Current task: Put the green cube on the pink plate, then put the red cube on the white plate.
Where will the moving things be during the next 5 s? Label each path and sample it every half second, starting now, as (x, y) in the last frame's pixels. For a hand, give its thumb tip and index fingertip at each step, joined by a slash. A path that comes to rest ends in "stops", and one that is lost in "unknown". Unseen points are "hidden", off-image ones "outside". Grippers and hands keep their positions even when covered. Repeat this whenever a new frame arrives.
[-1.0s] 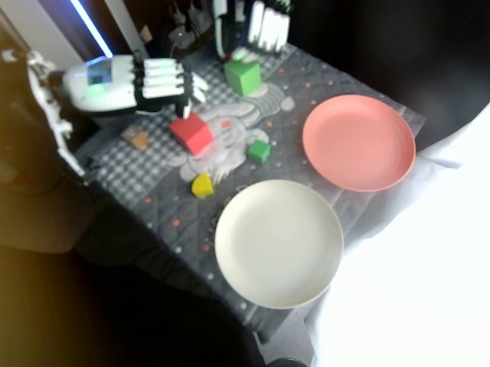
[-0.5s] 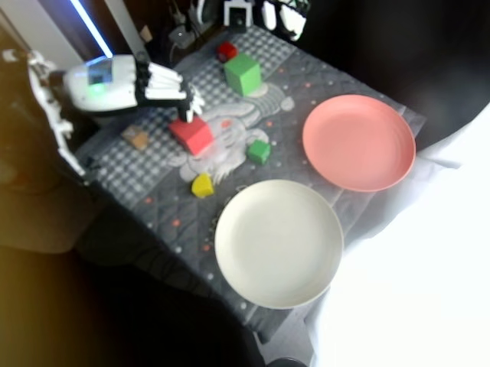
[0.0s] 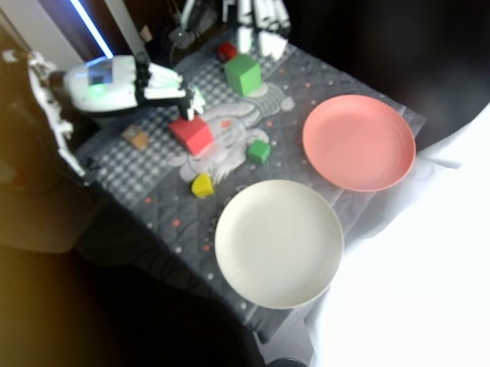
large green cube: (243, 74) (243, 74) (243, 71) (248, 58) (264, 44) (287, 39) (324, 64) (360, 88) (341, 131) (327, 127) (333, 129)
left robot hand: (173, 93)/(204, 103) (173, 93)/(204, 103) (174, 94)/(204, 103) (174, 94)/(205, 103) (174, 95)/(205, 104) (176, 96)/(205, 105) (177, 98)/(207, 105) (179, 99)/(208, 106) (180, 100)/(209, 106) (182, 103)/(214, 107) (183, 108)/(218, 109)
right robot hand: (184, 28)/(243, 51) (193, 50)/(240, 84) (211, 61)/(242, 80) (222, 56)/(243, 64) (237, 40)/(258, 41) (260, 33)/(287, 29) (300, 58)/(332, 59) (341, 83)/(377, 89) (357, 94)/(403, 124) (356, 73)/(389, 88) (349, 47)/(370, 43)

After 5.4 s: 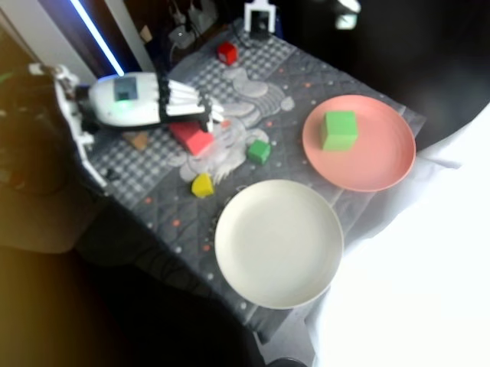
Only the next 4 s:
large red cube: (191, 133) (190, 133) (189, 133) (208, 136) (242, 150) (273, 211) (273, 241) (284, 233) (291, 228)
left robot hand: (184, 111)/(222, 110) (181, 115)/(216, 116) (179, 119)/(211, 123) (196, 121)/(232, 125) (227, 132)/(269, 135) (260, 193)/(314, 199) (264, 222)/(318, 228) (259, 195)/(318, 199) (256, 180)/(318, 182)

